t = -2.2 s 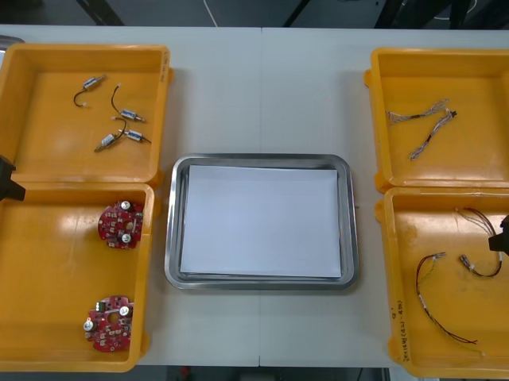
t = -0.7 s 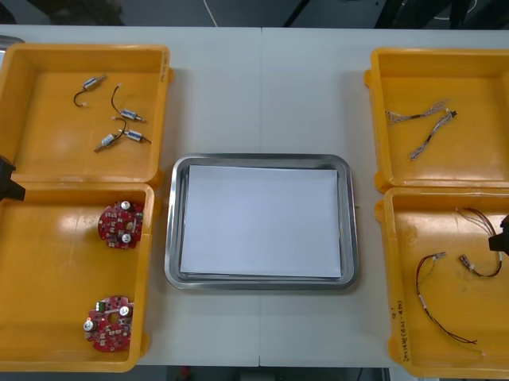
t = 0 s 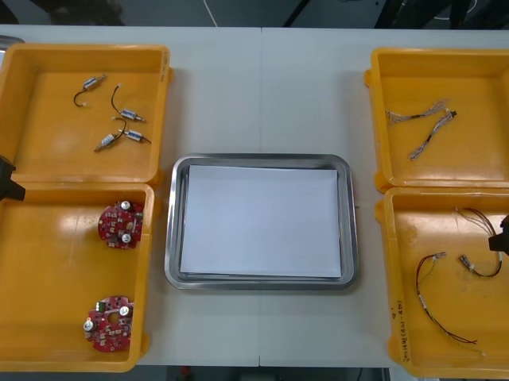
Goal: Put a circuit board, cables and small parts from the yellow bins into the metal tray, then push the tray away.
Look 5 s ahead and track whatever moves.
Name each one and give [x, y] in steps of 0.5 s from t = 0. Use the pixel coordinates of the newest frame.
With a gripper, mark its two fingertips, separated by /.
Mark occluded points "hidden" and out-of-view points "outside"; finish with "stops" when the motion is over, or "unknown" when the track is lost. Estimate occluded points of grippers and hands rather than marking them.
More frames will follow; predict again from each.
left gripper: [24, 195]/[15, 168] [24, 195]/[15, 168] [24, 195]/[15, 168] [24, 195]/[15, 168] [24, 198]/[16, 171] [24, 201]/[16, 174] [34, 203]/[23, 178] [56, 206]/[48, 190] [84, 217]/[82, 212] [106, 235]/[104, 229] [119, 244]/[113, 235]
right gripper: [489, 244]/[501, 225] [489, 244]/[501, 225] [489, 244]/[501, 225] [489, 244]/[501, 225] [491, 244]/[503, 224] [500, 244]/[507, 233] outside outside outside [495, 244]/[503, 233] [487, 250]/[499, 234]

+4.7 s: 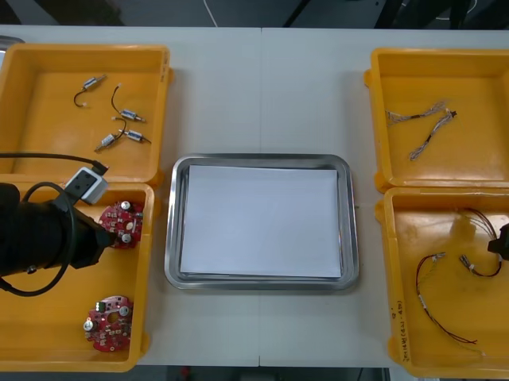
red, black and yellow cable: [483, 242] [483, 242] [483, 242] [483, 242] [483, 242] [500, 249] [507, 242] [502, 228] [493, 221] [483, 222] [479, 221]
left gripper: [115, 240]/[112, 234] [122, 246]/[113, 236] [128, 251]/[117, 238] [132, 253]/[120, 238] [135, 253]/[123, 237] [136, 254]/[125, 238] [137, 253]/[127, 239] [130, 250]/[121, 237] [122, 246]/[115, 233] [119, 241]/[113, 230] [122, 239]/[116, 229]
right gripper: [488, 247]/[500, 230] [486, 253]/[498, 236] [482, 254]/[494, 239] [481, 255]/[492, 241] [488, 257]/[494, 247] outside outside outside outside [502, 224]/[505, 215] [498, 223]/[501, 213]

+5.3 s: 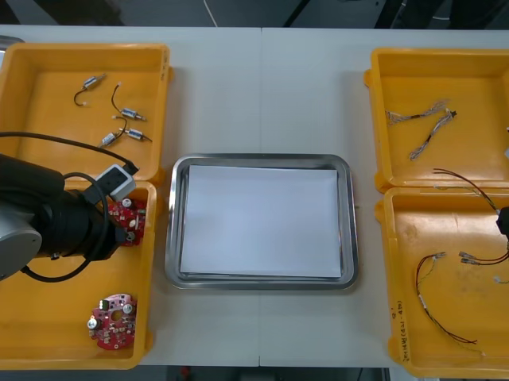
round red circuit board: [124, 222] [124, 222] [124, 222] [124, 222] [124, 222] [124, 222] [119, 227] [115, 232] stops
left gripper: [125, 238]/[118, 228] [135, 239]/[126, 227] [138, 240]/[129, 227] [141, 241]/[132, 228] [143, 243]/[133, 229] [145, 244]/[134, 230] [127, 233]/[120, 221] [109, 221]/[105, 211] [100, 214]/[98, 206] [102, 217]/[98, 204] [105, 221]/[100, 205]

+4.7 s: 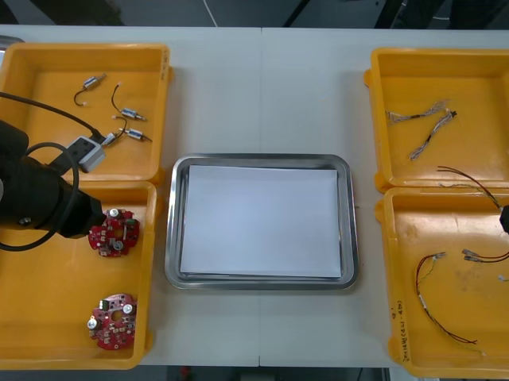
round red circuit board: [114, 233] [114, 233] [114, 233] [114, 233] [114, 233] [114, 233] [114, 233] [114, 233] [111, 230] [86, 214] [87, 208]
left gripper: [104, 220]/[99, 204] [106, 222]/[100, 206] [123, 240]/[115, 225] [127, 254]/[118, 234] [131, 260]/[120, 237] [133, 263]/[122, 238] [130, 262]/[120, 238] [126, 255]/[120, 242] [123, 253]/[118, 240] [97, 237]/[92, 225] [96, 232]/[91, 219]

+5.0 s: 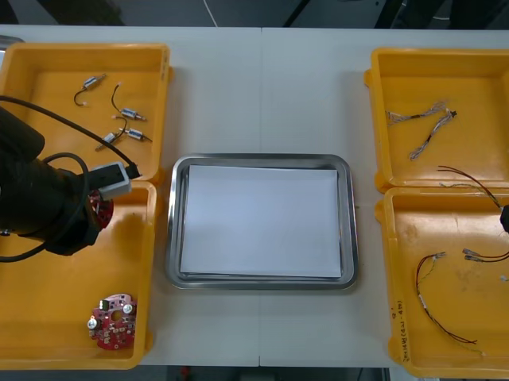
round red circuit board: [87, 208] [133, 202] [180, 195] [195, 216] [206, 232] [210, 240] stops
red, black and yellow cable: [481, 220] [481, 220] [481, 220] [482, 219] [483, 218] [483, 218] [483, 218] [482, 218] [479, 214] [461, 210] [422, 204]
left gripper: [96, 232]/[91, 219] [145, 225]/[140, 213] [193, 219]/[188, 206] [211, 238]/[205, 226] [224, 252]/[218, 241] [228, 258]/[221, 247] [229, 260]/[221, 248] [228, 258]/[217, 239] [212, 232]/[206, 214] [185, 198]/[184, 178] [142, 152]/[143, 126]
right gripper: [499, 221]/[503, 211] [499, 220]/[503, 211] [499, 220]/[503, 210] [500, 219]/[504, 210] [501, 219]/[505, 210] [502, 219]/[505, 210] [502, 219]/[505, 210] [501, 218]/[504, 209] [497, 215]/[500, 205] [478, 211]/[481, 201] [436, 206]/[439, 197]

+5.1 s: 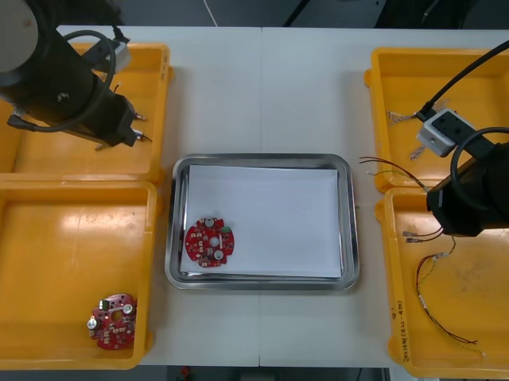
red, black and yellow cable: [414, 202] [373, 210] [332, 218] [291, 225] [293, 240] [290, 242] stops
left gripper: [133, 143]/[135, 115] [112, 123]/[111, 97] [90, 102]/[87, 80] [69, 82]/[64, 62] [76, 79]/[73, 61] [79, 94]/[79, 76] [86, 99]/[87, 80] [88, 103]/[88, 83] [86, 102]/[86, 83] [88, 101]/[88, 87] [90, 100]/[90, 91]
right gripper: [428, 205]/[431, 196] [388, 209]/[390, 201] [347, 213]/[348, 205] [307, 217]/[307, 210] [305, 232]/[305, 224] [299, 233]/[299, 225] [296, 233]/[296, 224] [295, 236]/[296, 219] [310, 227]/[311, 207] [349, 199]/[354, 180] [394, 166]/[404, 150]

